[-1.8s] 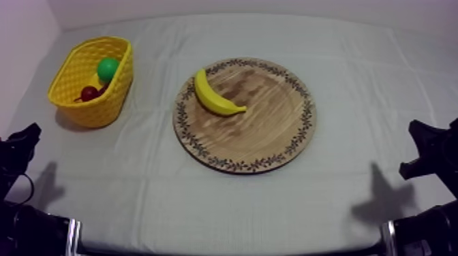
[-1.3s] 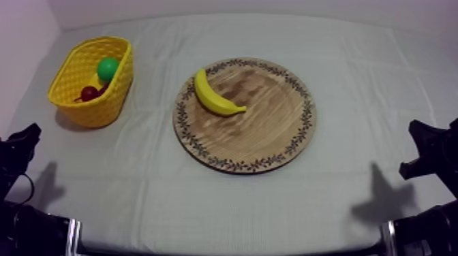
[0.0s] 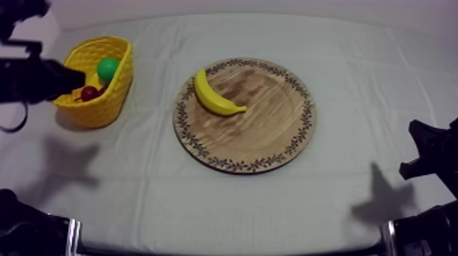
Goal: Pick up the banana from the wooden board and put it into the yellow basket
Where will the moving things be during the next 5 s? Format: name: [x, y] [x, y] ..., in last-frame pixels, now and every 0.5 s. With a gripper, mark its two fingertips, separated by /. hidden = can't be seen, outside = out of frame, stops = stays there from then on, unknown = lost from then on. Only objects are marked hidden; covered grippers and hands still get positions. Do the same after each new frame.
yellow banana: [215, 97] [215, 97] [215, 97] [215, 97] [215, 97] [215, 97] [215, 97] [215, 97] [215, 97] [223, 80] [232, 59]
robot's left gripper: [82, 86]/[82, 86] [157, 47]/[157, 47] [210, 34]/[210, 34] [200, 39]/[201, 39] [186, 48]/[217, 23] [178, 60]/[224, 25] [176, 93]/[218, 70] [181, 102]/[220, 85] [190, 104]/[219, 94] [198, 100]/[213, 95] [206, 68]/[222, 60]

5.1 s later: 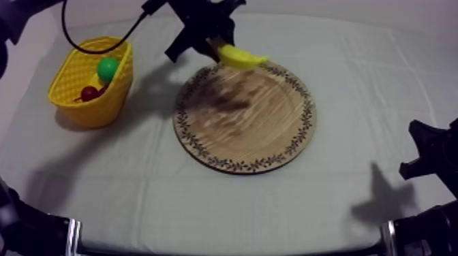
yellow banana: [234, 54] [208, 34] [131, 39] [75, 48] [81, 65] [89, 80] [95, 85] stops
robot's left gripper: [208, 58]/[224, 50] [183, 39]/[201, 30] [117, 47]/[133, 41] [64, 50]/[79, 46] [64, 60]/[79, 57] [82, 79]/[97, 77] [69, 74]/[106, 68] [65, 57]/[100, 51] [53, 55]/[77, 51] [40, 71]/[51, 70] [41, 113]/[42, 113]

